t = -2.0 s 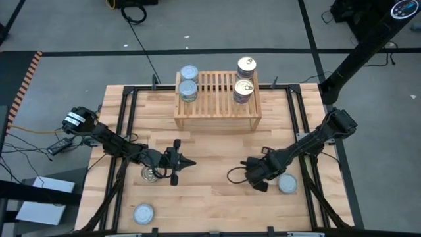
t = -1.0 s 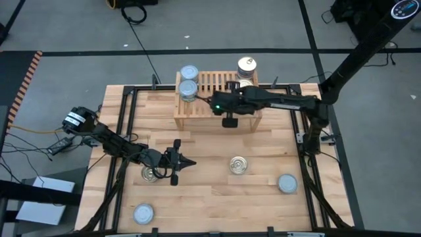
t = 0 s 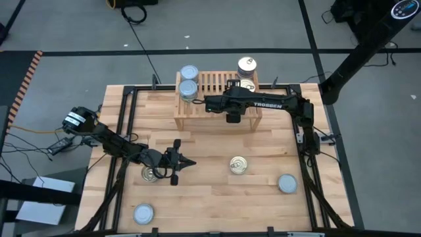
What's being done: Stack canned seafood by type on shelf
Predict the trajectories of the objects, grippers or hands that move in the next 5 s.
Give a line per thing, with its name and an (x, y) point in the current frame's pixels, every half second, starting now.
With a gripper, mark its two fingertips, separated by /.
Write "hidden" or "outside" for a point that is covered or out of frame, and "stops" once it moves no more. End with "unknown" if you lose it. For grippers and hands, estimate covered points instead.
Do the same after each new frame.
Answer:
robot's right gripper: (234, 98)/(234, 98) (235, 98)/(235, 98) (232, 107)/(232, 106) (237, 105)/(237, 104) (241, 100)/(241, 99) (241, 99)/(241, 98) (238, 107)/(238, 107) (243, 152)/(243, 151) (240, 179)/(240, 175) (243, 177)/(243, 171) (242, 174)/(241, 169)

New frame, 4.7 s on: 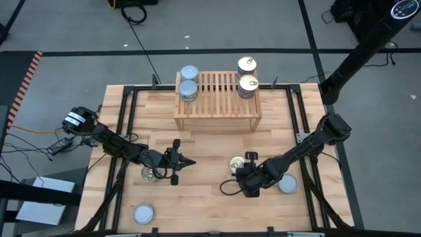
silver pull-tab can: (238, 165) (237, 165) (229, 169) (222, 170) (221, 168) stops
robot's left gripper: (196, 163)/(196, 163) (196, 163)/(196, 163) (196, 163)/(196, 163) (195, 164)/(195, 165) (197, 168)/(197, 171) (209, 164)/(209, 174) (211, 166)/(211, 177) (212, 170)/(211, 173) (213, 169)/(211, 173) (212, 167)/(211, 170) (212, 173)/(212, 173)
robot's right gripper: (243, 176)/(243, 171) (241, 173)/(241, 171) (232, 175)/(232, 174) (223, 171)/(223, 171) (219, 169)/(219, 169) (218, 170)/(218, 169) (224, 172)/(224, 171) (227, 172)/(227, 172) (229, 174)/(229, 173) stops

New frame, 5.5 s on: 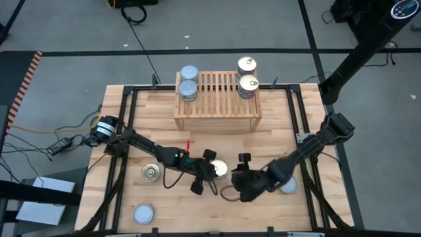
robot's left gripper: (217, 175)/(217, 175) (223, 167)/(223, 167) (221, 160)/(221, 160) (217, 152)/(217, 152) (217, 155)/(217, 155) (215, 158)/(215, 158) (214, 160)/(214, 160) (215, 160)/(215, 160) (205, 157)/(205, 157) (201, 161)/(201, 161) (201, 161)/(201, 161)
robot's right gripper: (232, 178)/(232, 171) (228, 176)/(229, 164) (229, 175)/(230, 164) (229, 173)/(229, 172) (227, 170)/(227, 170) (225, 169)/(225, 169) (220, 165)/(220, 165) (219, 164)/(219, 163) (219, 164)/(219, 160) (219, 171)/(216, 159) (219, 170)/(215, 157)

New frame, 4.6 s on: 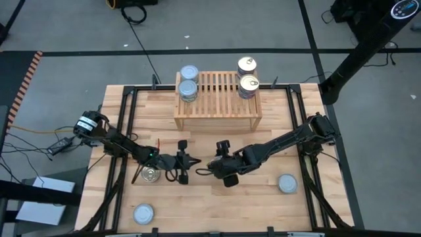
robot's left gripper: (201, 161)/(201, 161) (201, 161)/(201, 161) (201, 161)/(201, 161) (201, 161)/(201, 161) (201, 161)/(201, 161) (201, 162)/(201, 162) (201, 146)/(201, 146) (209, 146)/(209, 146) (210, 150)/(210, 150) (209, 157)/(209, 157) (210, 161)/(210, 161)
robot's right gripper: (219, 170)/(216, 157) (219, 170)/(215, 158) (219, 169)/(216, 161) (218, 168)/(215, 160) (213, 133)/(212, 127) (218, 155)/(217, 150) (221, 168)/(221, 168) (216, 164)/(216, 164) (215, 163)/(215, 162) (214, 156)/(214, 156) (218, 160)/(218, 157)

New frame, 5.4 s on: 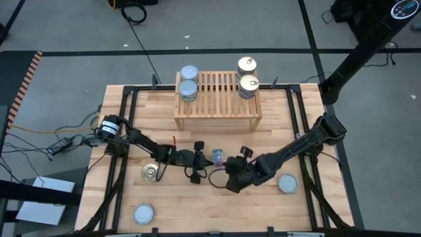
silver pull-tab can: (218, 157) (220, 157) (220, 157) (220, 157) (220, 157) (221, 137) (221, 112) (223, 92) (225, 83) (225, 85) (224, 87)
robot's right gripper: (228, 169)/(231, 164) (227, 167)/(232, 159) (222, 167)/(230, 154) (219, 164)/(228, 151) (222, 161)/(226, 154) (222, 163)/(225, 154) (222, 131)/(224, 123) (227, 88)/(227, 80) (227, 85)/(228, 76) (228, 89)/(229, 80) (226, 93)/(228, 77)

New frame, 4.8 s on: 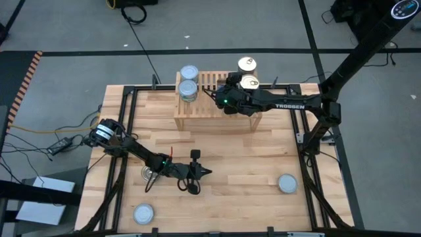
robot's left gripper: (212, 171)/(212, 171) (212, 172)/(212, 172) (212, 172)/(212, 172) (212, 173)/(212, 173) (212, 173)/(212, 173) (212, 173)/(212, 173) (212, 172)/(212, 172) (211, 174)/(211, 174) (204, 174)/(204, 174) (168, 198)/(168, 198) (148, 212)/(148, 212)
robot's right gripper: (226, 93)/(227, 79) (225, 96)/(227, 81) (219, 94)/(224, 82) (221, 90)/(222, 89) (226, 86)/(226, 85) (230, 81)/(230, 81) (223, 81)/(224, 81) (229, 110)/(229, 110) (234, 149)/(234, 149) (236, 161)/(236, 161) (236, 162)/(236, 162)

